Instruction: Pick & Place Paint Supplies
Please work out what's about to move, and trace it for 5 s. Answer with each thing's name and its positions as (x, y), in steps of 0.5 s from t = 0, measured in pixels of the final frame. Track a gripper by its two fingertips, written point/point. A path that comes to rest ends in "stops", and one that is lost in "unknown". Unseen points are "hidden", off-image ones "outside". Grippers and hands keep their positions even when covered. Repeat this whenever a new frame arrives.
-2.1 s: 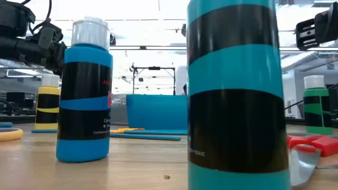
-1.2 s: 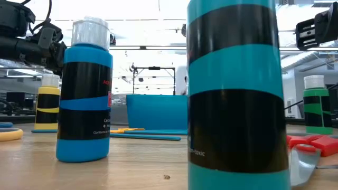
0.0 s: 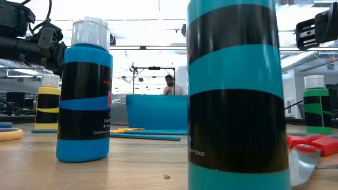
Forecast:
robot's right gripper: outside/(337, 36) outside outside outside outside outside outside (319, 69)/(298, 74) (327, 98)/(303, 98) (322, 93)/(301, 95) (314, 93)/(306, 94)

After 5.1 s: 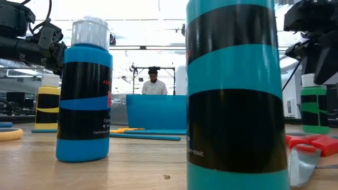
green paint bottle: (314, 104) (276, 78) hidden hidden hidden hidden hidden hidden hidden hidden hidden
robot's right gripper: (312, 91)/(304, 92) (261, 49)/(257, 54) (207, 4)/(207, 10) (190, 58)/(191, 60) (185, 89)/(186, 90) (180, 91)/(181, 92) (180, 101)/(181, 101) (180, 102)/(182, 102) (188, 76)/(190, 77) (213, 33)/(213, 39) (243, 32)/(241, 37)

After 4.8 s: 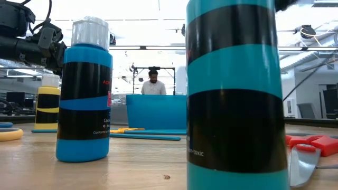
yellow paint bottle: (48, 103) (48, 103) (48, 103) (48, 103) (48, 103) (48, 103) (48, 103) (49, 103) (56, 103) (63, 103) hidden
robot's left gripper: (91, 66)/(91, 63) (91, 66)/(91, 63) (92, 42)/(91, 38) (91, 37)/(90, 32) (91, 34)/(89, 29) (94, 27)/(91, 20) (70, 53)/(63, 40) (33, 98)/(23, 85) (40, 126)/(30, 118) (65, 113)/(55, 107) (72, 115)/(62, 111)
robot's right gripper: (233, 30)/(233, 35) (247, 29)/(246, 35) (247, 30)/(246, 36) (247, 30)/(246, 36) (245, 31)/(244, 35) (240, 29)/(240, 33) (237, 35)/(237, 39) (239, 32)/(237, 37) stops

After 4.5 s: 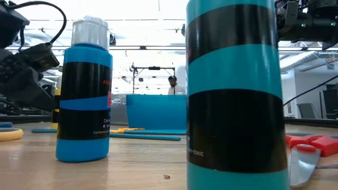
robot's left gripper: (65, 113)/(55, 107) (72, 115)/(62, 111) (82, 105)/(77, 101) (127, 43)/(127, 37) (185, 51)/(188, 48) (208, 70)/(212, 67) (209, 70)/(212, 67) (208, 71)/(212, 68) (203, 63)/(208, 58) (188, 33)/(193, 24) (171, 21)/(174, 11)
robot's right gripper: (239, 31)/(237, 36) (239, 32)/(237, 37) (239, 32)/(237, 37) (239, 30)/(237, 35) (239, 31)/(236, 36) (225, 21)/(220, 32) (207, 52)/(202, 59) (204, 53)/(202, 57) (204, 49)/(203, 52) (208, 49)/(208, 51) (204, 72)/(205, 73)

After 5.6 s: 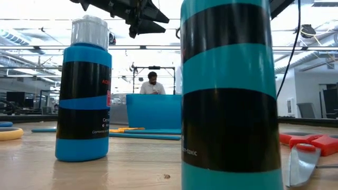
robot's left gripper: (165, 31)/(169, 22) (166, 29)/(170, 20) (166, 29)/(169, 20) (166, 30)/(170, 20) (167, 27)/(171, 16) (170, 22)/(174, 10) (176, 12)/outside (176, 12)/outside (176, 12)/outside (159, 26)/(156, 3) (34, 80)/(47, 70)
robot's right gripper: (197, 97)/(198, 97) (196, 103)/(198, 103) (199, 86)/(202, 87) (222, 47)/(222, 53) (233, 35)/(228, 42) (234, 32)/(228, 39) (232, 25)/(227, 33) (253, 10)/(238, 22) (265, 1)/(246, 14) (265, 2)/(246, 16) (248, 13)/(235, 25)

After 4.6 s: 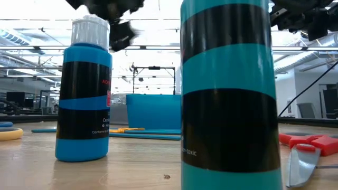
blue-handled scissors: (4, 125) (4, 125) (3, 125) (2, 125) (3, 123) (14, 110) (40, 87) (110, 33) (132, 44) (140, 73) (139, 93)
robot's left gripper: (131, 38)/(127, 11) (33, 82)/(50, 76) (2, 112)/(31, 111) outside/(15, 125) outside/(6, 137) (2, 135)/(4, 135) (76, 78)/(78, 78) (136, 15)/(137, 15) (145, 34)/(146, 34) (155, 63)/(156, 63) (158, 87)/(159, 87)
robot's right gripper: (265, 5)/(246, 19) (248, 9)/(235, 21) outside/(235, 4) outside/(236, 4) outside/(236, 4) outside/(236, 4) outside/(236, 3) outside/(236, 3) outside/(235, 6) outside/(234, 10) outside/(234, 11)

